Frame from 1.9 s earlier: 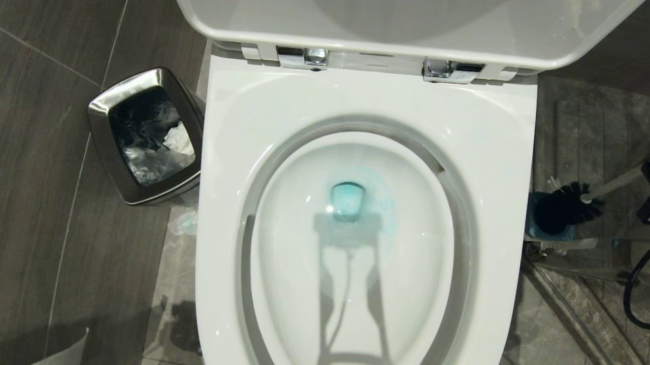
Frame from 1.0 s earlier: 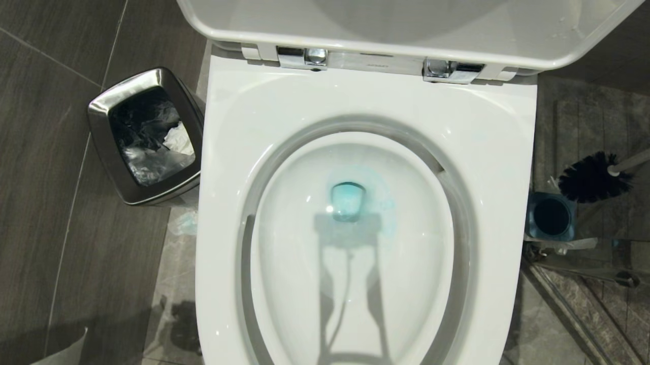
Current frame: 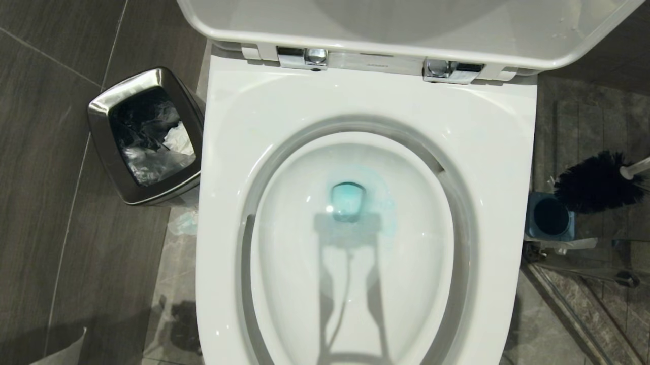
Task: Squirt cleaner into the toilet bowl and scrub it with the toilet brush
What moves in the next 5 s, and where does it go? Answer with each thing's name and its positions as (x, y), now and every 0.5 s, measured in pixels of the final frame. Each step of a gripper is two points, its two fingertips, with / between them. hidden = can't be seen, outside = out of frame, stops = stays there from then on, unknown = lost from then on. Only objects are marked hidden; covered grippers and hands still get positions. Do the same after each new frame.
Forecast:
toilet brush with white handle and dark bristles: (611, 180) (602, 161) (611, 129) (622, 118) (627, 129) (629, 143) (629, 144) (628, 148) (626, 144) (619, 141) (576, 115)

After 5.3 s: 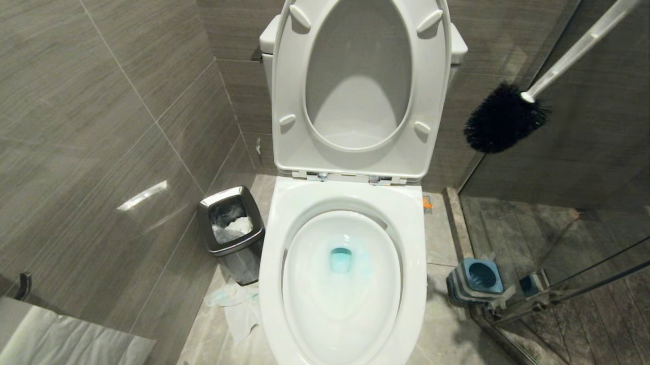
toilet brush with white handle and dark bristles: (538, 89) (490, 109) (443, 129) (397, 149) (375, 177) (352, 205) (340, 225) (341, 228) (348, 220) (362, 198) (348, 211)
robot's right gripper: outside (500, 81)/(505, 81) (449, 101)/(455, 100) (400, 131)/(406, 130) (370, 178)/(376, 177) (350, 204)/(354, 203) (341, 216)/(345, 215) (344, 215)/(348, 214) (346, 213)/(351, 212) (364, 196)/(370, 194) (344, 209)/(350, 209)

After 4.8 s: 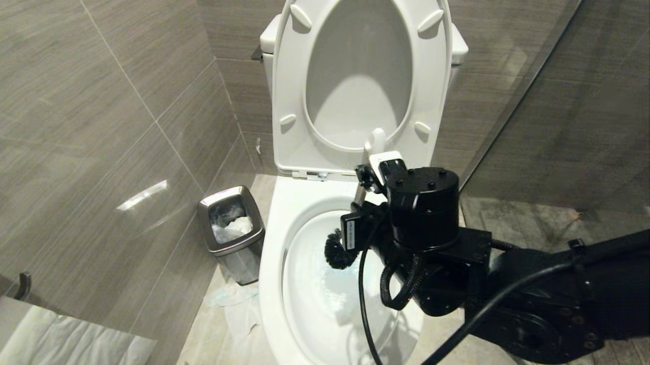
toilet brush with white handle and dark bristles: (355, 205) (338, 220) (348, 238) (359, 222) (346, 228) (332, 221) stops
robot's right gripper: (356, 204)/(362, 203) (339, 218)/(344, 218) (352, 233)/(356, 232) (359, 218)/(364, 218) (374, 221)/(375, 221) (369, 210)/(370, 210) (360, 201)/(361, 201) (361, 189)/(362, 188) (360, 191)/(361, 190) (340, 187)/(367, 176) (324, 180)/(361, 163)

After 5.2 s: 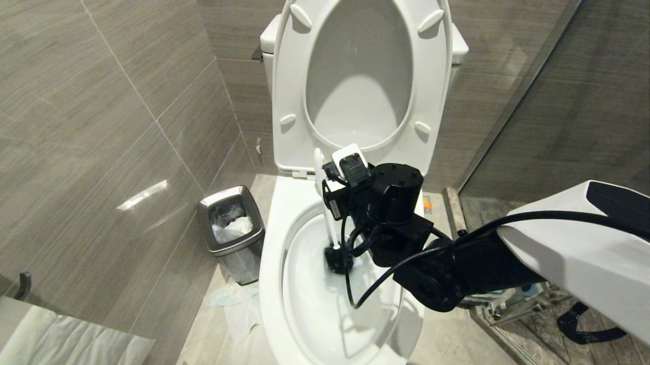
robot's right gripper: (325, 181)/(365, 164) (326, 179)/(370, 163) (313, 187)/(356, 170) (318, 174)/(360, 161) (312, 172)/(352, 160) (309, 175)/(348, 164) (311, 182)/(348, 169) (308, 181)/(344, 167) (311, 179)/(339, 169) (325, 173)/(325, 173) (322, 160)/(323, 159)

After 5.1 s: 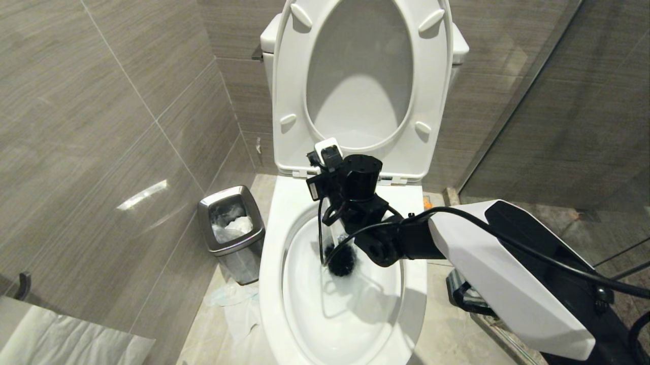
robot's right gripper: (322, 161)/(323, 161) (334, 163)/(335, 162) (348, 160)/(349, 160) (340, 175)/(341, 175) (344, 184)/(345, 184) (361, 197)/(362, 196) (350, 194)/(351, 194) (332, 198)/(351, 192) (315, 196)/(347, 186) (312, 197)/(347, 186) (312, 201)/(349, 190)

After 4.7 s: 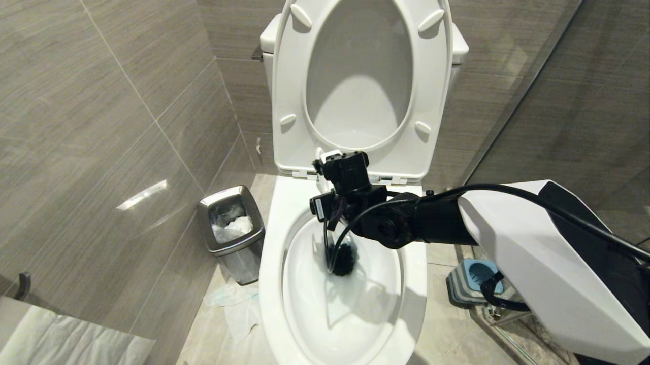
toilet brush with white handle and dark bristles: (332, 221) (332, 221) (332, 220) (332, 218) (332, 213) (332, 209) (332, 208) (332, 207) stops
robot's right gripper: (313, 199)/(349, 188) (312, 201)/(349, 189) (312, 199)/(350, 188) (311, 195)/(349, 183) (310, 194)/(349, 182) (304, 179)/(343, 165) (301, 190)/(338, 175) (302, 190)/(339, 175) (302, 183)/(341, 170) (306, 180)/(338, 169) (319, 174)/(325, 172)

